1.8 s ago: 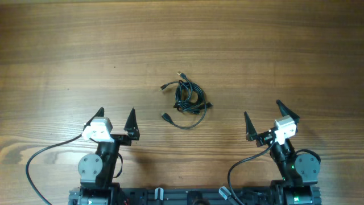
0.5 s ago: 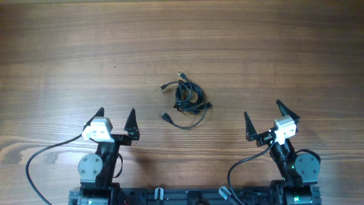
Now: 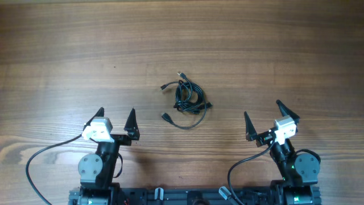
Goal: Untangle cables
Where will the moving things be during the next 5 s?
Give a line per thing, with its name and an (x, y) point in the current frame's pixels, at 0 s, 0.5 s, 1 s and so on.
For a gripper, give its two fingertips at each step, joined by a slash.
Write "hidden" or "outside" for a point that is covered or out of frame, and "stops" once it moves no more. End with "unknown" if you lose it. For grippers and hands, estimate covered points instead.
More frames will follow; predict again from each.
robot's left gripper: (103, 108)/(132, 109) (103, 108)/(132, 109) (103, 108)/(132, 109) (104, 108)/(133, 110) (108, 105)/(136, 106) (114, 90)/(142, 91) (126, 84)/(151, 85) (142, 77)/(165, 73) (153, 74)/(174, 68) (174, 94)/(187, 88) (181, 96)/(184, 94)
robot's right gripper: (246, 113)/(276, 101) (246, 113)/(276, 101) (246, 113)/(276, 101) (239, 119)/(266, 103) (235, 120)/(261, 102) (232, 108)/(255, 88) (229, 99)/(249, 85) (229, 98)/(248, 86) (229, 101)/(248, 90) (227, 100)/(246, 92) (227, 102)/(246, 95)

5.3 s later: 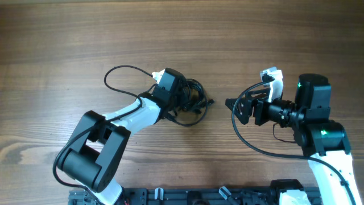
tangled black cable bundle: (189, 99) (191, 88) (189, 87) (186, 86) (181, 87) (178, 88) (178, 89) (179, 89) (181, 88) (184, 85) (187, 84)
robot's left gripper: (182, 95)/(183, 95) (182, 86)/(183, 85) (172, 86)/(173, 86) (173, 82)/(174, 81) (174, 84)/(174, 83) (169, 87)/(170, 86) (169, 87)/(170, 86) (169, 87)/(170, 86) (173, 87)/(174, 86) (177, 84)/(178, 83) (177, 83)/(178, 82)
robot's right gripper: (227, 102)/(246, 95) (227, 102)/(246, 94) (228, 102)/(246, 95) (230, 97)/(249, 94) (204, 91)/(221, 88) (197, 92)/(216, 90) (198, 93)/(217, 91) (196, 87)/(214, 85) (181, 92)/(196, 93) (183, 93)/(191, 94) (189, 95)/(189, 95)

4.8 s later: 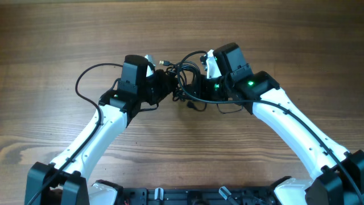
tangled black cable bundle: (185, 84) (191, 84) (191, 75) (189, 74) (187, 75) (185, 78) (186, 80) (188, 81) stops
robot's left gripper: (177, 83)/(178, 82) (180, 84)/(181, 83) (176, 73)/(176, 72) (181, 73)/(181, 72) (180, 74)/(181, 74) (178, 77)/(179, 77) (178, 78)/(179, 78) (181, 80)/(182, 79) (183, 80)/(184, 79) (184, 81)/(185, 80) (179, 77)/(180, 77)
robot's right gripper: (186, 92)/(188, 93) (209, 97)/(209, 97) (209, 89)/(211, 89) (193, 85)/(202, 86) (185, 85)/(196, 88) (181, 83)/(191, 86) (182, 81)/(192, 85) (182, 81)/(192, 85) (181, 82)/(193, 86) (190, 92)/(200, 95) (212, 98)/(212, 98)

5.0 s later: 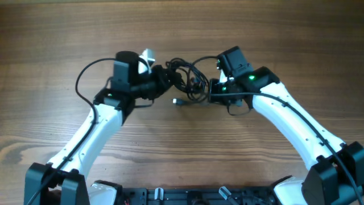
tangled black cable bundle: (189, 80) (187, 79) (187, 86) (187, 92) (183, 96) (182, 99) (183, 100) (183, 100) (186, 106) (191, 104) (208, 103)
robot's left gripper: (179, 77)/(180, 77) (165, 71)/(165, 70) (165, 75)/(165, 74) (169, 87)/(170, 87) (162, 80)/(163, 80) (167, 82)/(167, 82) (169, 84)/(169, 83) (169, 84)/(169, 83) (170, 89)/(171, 89) (172, 91)/(172, 91) (164, 87)/(164, 87)
robot's right gripper: (212, 98)/(212, 98) (234, 88)/(234, 88) (247, 72)/(247, 73) (251, 85)/(252, 85) (260, 83)/(276, 94) (194, 88)/(209, 84) (172, 93)/(185, 89) (173, 88)/(178, 87) (184, 88)/(185, 88) (211, 78)/(211, 78) (246, 74)/(246, 74)

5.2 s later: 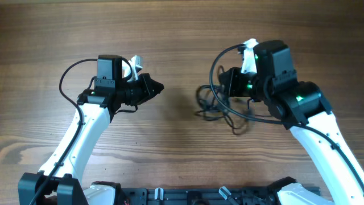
tangled black cable bundle: (219, 104) (179, 106) (206, 111) (208, 110) (207, 110) (206, 109) (199, 104) (181, 95) (178, 83) (192, 76) (190, 103)
robot's left gripper: (163, 87)/(163, 87) (162, 87)/(163, 87) (160, 93)/(164, 91) (175, 90)/(186, 88) (191, 104)/(203, 105) (194, 107)/(198, 106) (176, 92)/(176, 92) (164, 83)/(164, 83) (172, 74)/(172, 74) (137, 67)/(137, 67) (134, 104)/(134, 104)
robot's right gripper: (222, 77)/(222, 77) (175, 88)/(175, 88) (202, 89)/(203, 89) (205, 89)/(206, 89) (205, 90)/(206, 90) (204, 90)/(204, 90) (204, 92)/(205, 92) (195, 86)/(212, 82) (182, 89)/(199, 89) (217, 75)/(230, 79) (224, 86)/(237, 89)

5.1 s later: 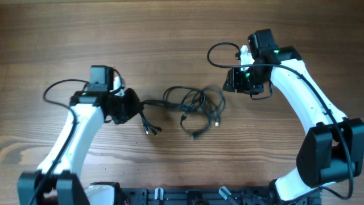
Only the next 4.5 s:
tangled black cable bundle: (190, 109) (189, 113) (189, 112) (189, 111) (182, 109) (174, 109) (174, 109) (175, 109) (173, 107) (168, 104)
robot's left gripper: (141, 108)/(142, 108) (136, 92)/(157, 83) (190, 104)/(202, 106) (196, 102)/(196, 102) (179, 100)/(179, 100) (177, 97)/(177, 97) (177, 96)/(178, 96) (178, 97)/(178, 97) (184, 93)/(184, 93) (113, 96)/(113, 96)
robot's right gripper: (224, 88)/(237, 90) (217, 80)/(234, 81) (217, 80)/(235, 81) (216, 80)/(233, 81) (202, 82)/(217, 82) (181, 84)/(198, 86) (178, 86)/(194, 88) (179, 90)/(195, 91) (195, 91)/(200, 91) (198, 91)/(199, 91)

